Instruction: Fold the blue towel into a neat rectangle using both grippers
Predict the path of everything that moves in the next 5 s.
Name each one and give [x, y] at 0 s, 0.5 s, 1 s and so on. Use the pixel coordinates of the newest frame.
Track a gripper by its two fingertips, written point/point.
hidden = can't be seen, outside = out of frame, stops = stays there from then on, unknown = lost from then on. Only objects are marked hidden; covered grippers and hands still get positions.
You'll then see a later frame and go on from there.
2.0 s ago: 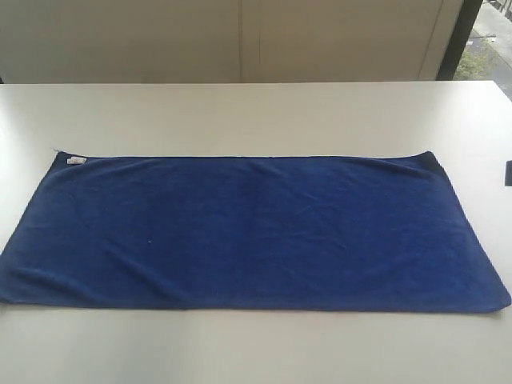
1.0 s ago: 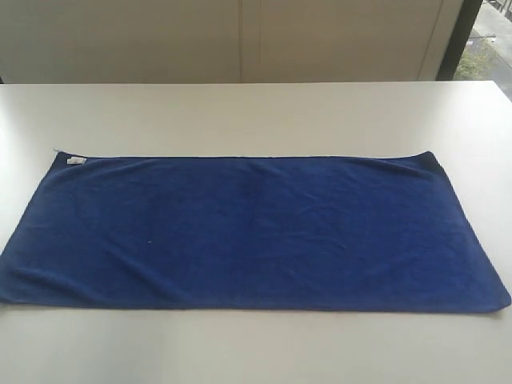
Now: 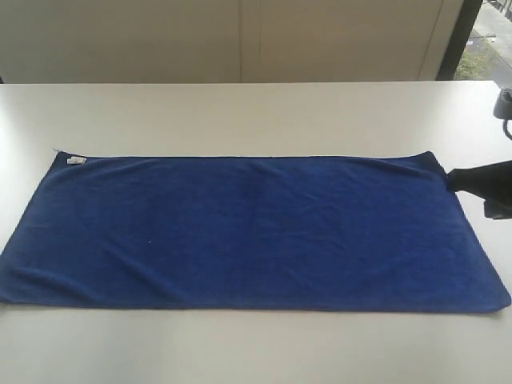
blue towel: [250, 234] [250, 234] [250, 234] [291, 234] [332, 234] [310, 232] [273, 230] [236, 227] [221, 230] [212, 231] [212, 231]
robot's right gripper: [493, 213]/[493, 213] [453, 205]/[485, 207] [441, 220]/[475, 221] [450, 220]/[453, 220] outside outside [444, 94]/[445, 94] [210, 116]/[211, 115] [139, 190]/[140, 190] [100, 184]/[140, 174] [182, 156]/[191, 153]

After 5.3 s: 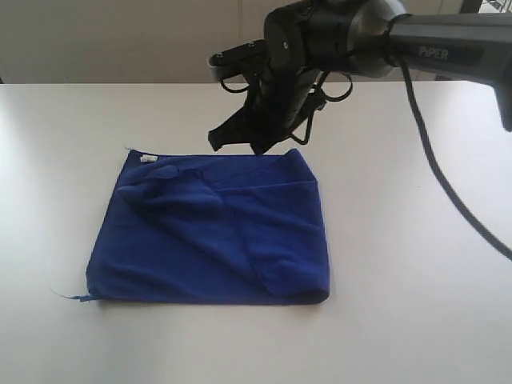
blue towel: [212, 231] [212, 231] [231, 223] [282, 225] [288, 230] [278, 230] [268, 230] [254, 216] [254, 214] [261, 216] [278, 221]
robot's right gripper: [253, 150]/[253, 149] [260, 171]/[261, 171] [297, 172]/[297, 172] [367, 206]/[368, 206] [357, 168]/[358, 168] [224, 219]/[224, 219] [182, 233]/[182, 233] [182, 188]/[182, 188] [283, 151]/[283, 151] [319, 202]/[319, 202] [351, 221]/[351, 221]

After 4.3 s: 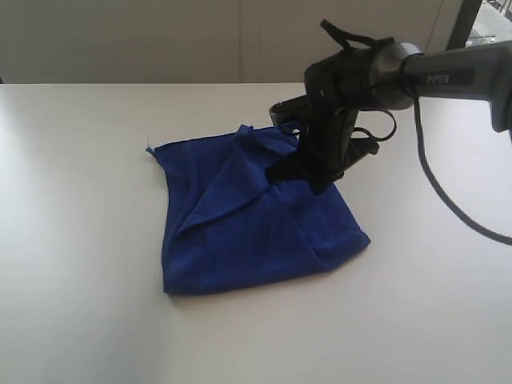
blue towel: [254, 214] [272, 219] [289, 224] stops
robot's left gripper: outside outside outside outside outside outside outside outside outside [63, 178]/[66, 177] [180, 200]/[183, 200]
robot's right gripper: [312, 189]/[312, 189] [337, 211]/[337, 211] [365, 231]/[365, 230] [363, 161]/[363, 161] [386, 174]/[386, 174] [413, 222]/[413, 222] [407, 221]/[408, 221] [407, 221]/[407, 221] [395, 215]/[395, 215] [370, 175]/[370, 175] [354, 156]/[356, 156]

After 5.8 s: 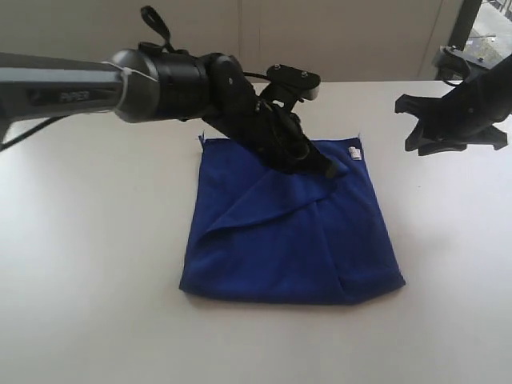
robot's left gripper: [314, 169]/[316, 169] [339, 176]/[362, 183] [327, 173]/[364, 188] [326, 174]/[346, 185] [341, 153]/[344, 154] [338, 185]/[342, 189] [331, 177]/[347, 197] [338, 184]/[340, 186] [312, 153]/[313, 155] [219, 136]/[220, 137] [189, 129]/[191, 131]
robot's right gripper: [403, 147]/[416, 152] [406, 147]/[419, 152] [406, 147]/[419, 152] [407, 146]/[419, 151] [407, 146]/[419, 150] [407, 146]/[419, 150] [407, 146]/[419, 150] [407, 146]/[419, 150] [404, 145]/[417, 150] [343, 143]/[356, 146] [334, 145]/[354, 149]

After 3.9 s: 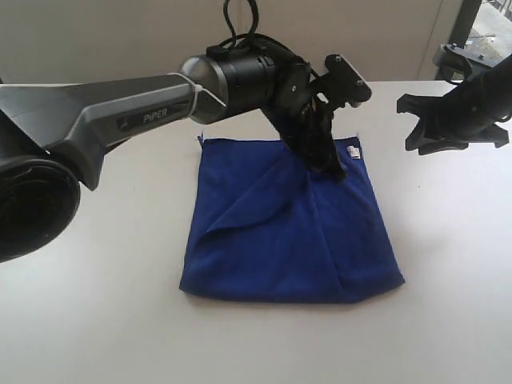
blue towel: [289, 223] [289, 223] [288, 223] [288, 222] [288, 222] [288, 222] [288, 222] [288, 218] [287, 207] [292, 205] [303, 218]
robot's left gripper: [323, 149]/[325, 151] [228, 139]/[229, 141] [192, 130]/[194, 131] [186, 139]/[187, 141] [186, 141]/[188, 142] [186, 141]/[188, 142] [187, 143]/[189, 145] [187, 141]/[189, 142] [192, 96]/[194, 98] [169, 90]/[172, 91] [101, 168]/[103, 170]
robot's right gripper: [406, 146]/[419, 150] [351, 141]/[363, 144] [333, 146]/[353, 150] [327, 147]/[346, 154] [312, 116]/[335, 127] [304, 131]/[326, 140] [311, 134]/[322, 138] [315, 134]/[320, 135] [348, 95]/[349, 95] [412, 89]/[413, 89] [504, 150]/[506, 149]

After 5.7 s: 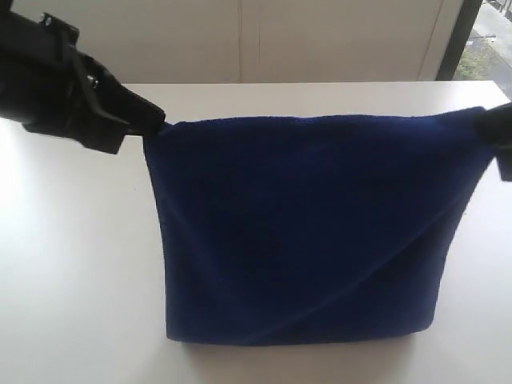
blue towel: [310, 223] [302, 217] [298, 218] [296, 216] [292, 214] [293, 216] [292, 218] [290, 221] [290, 221] [291, 219] [292, 218]
robot's left gripper: [151, 117]/[154, 118] [170, 111]/[173, 112] [178, 112]/[180, 113] [188, 104]/[191, 105] [182, 103]/[185, 104] [189, 114]/[191, 114] [193, 124]/[195, 124] [188, 133]/[190, 133] [184, 133]/[191, 134] [172, 126]/[198, 130] [192, 140]/[194, 140]
robot's right gripper: [480, 126]/[482, 125] [434, 115]/[435, 115] [409, 117]/[411, 116] [402, 117]/[404, 117] [395, 105]/[396, 105] [390, 124]/[391, 124] [380, 130]/[382, 130] [364, 139]/[365, 138] [364, 145]/[366, 144] [357, 136]/[383, 131] [356, 127]/[364, 126]

